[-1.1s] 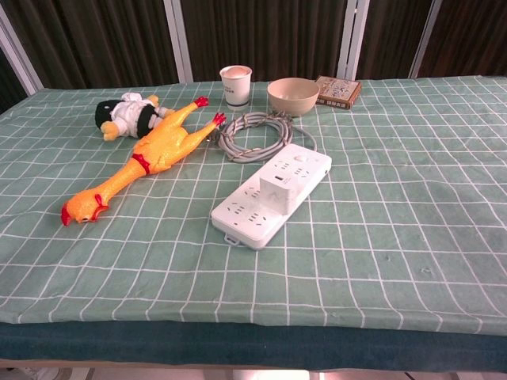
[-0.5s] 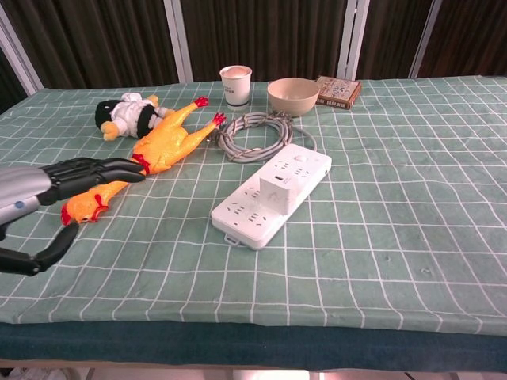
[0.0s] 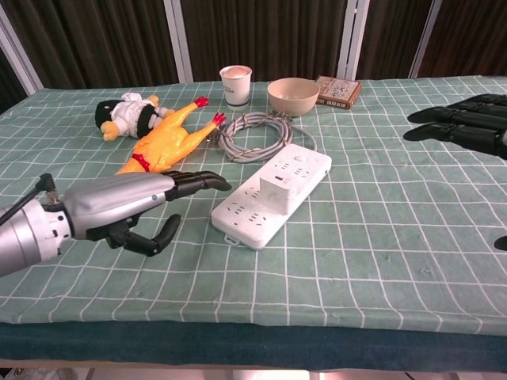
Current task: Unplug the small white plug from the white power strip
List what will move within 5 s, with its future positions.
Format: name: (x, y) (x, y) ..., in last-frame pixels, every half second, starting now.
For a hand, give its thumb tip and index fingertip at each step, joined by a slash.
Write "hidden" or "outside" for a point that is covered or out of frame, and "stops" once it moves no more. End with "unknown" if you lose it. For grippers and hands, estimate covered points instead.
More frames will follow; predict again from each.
small white plug: (278, 192) (278, 192) (278, 192) (282, 193) (284, 194) (285, 196) (286, 196) (286, 197) stops
white power strip: (272, 195) (272, 195) (272, 195) (275, 196) (277, 198) (279, 199) (280, 201) (280, 201) (280, 202) (280, 204) (281, 206)
left robot hand: (177, 217)/(231, 188) (198, 218)/(247, 192) (207, 230)/(255, 206) (211, 237)/(259, 211) (211, 240)/(261, 214) (212, 243)/(262, 216) (212, 245)/(263, 217) (212, 245)/(263, 218) (212, 246)/(263, 218) stops
right robot hand: (495, 244)/(404, 137) (441, 241)/(353, 145) (402, 242)/(317, 158) (356, 229)/(280, 158) (324, 226)/(255, 165) (310, 224)/(255, 177) (302, 219)/(265, 188) (299, 219)/(266, 193) (298, 220)/(265, 195) (297, 223)/(266, 196) (299, 226)/(267, 197)

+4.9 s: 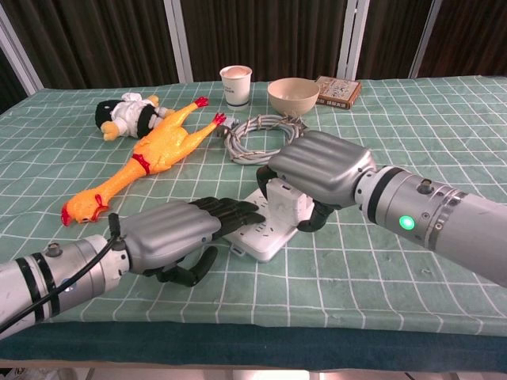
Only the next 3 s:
small white plug: (287, 201) (286, 199) (289, 196) (339, 165) (461, 196) (443, 235) (443, 235)
coiled grey power cord: (265, 139) (270, 140) (276, 141) stops
left robot hand: (214, 249)/(265, 219) (214, 248)/(266, 218) (215, 249)/(266, 219) (206, 207)/(256, 172) (166, 196)/(219, 150) (100, 199)/(149, 144) (13, 198)/(61, 131)
right robot hand: (299, 226)/(267, 197) (298, 226)/(267, 194) (302, 222)/(269, 189) (349, 195)/(316, 158) (482, 215)/(428, 185) (484, 205)/(426, 153) (505, 171)/(478, 102)

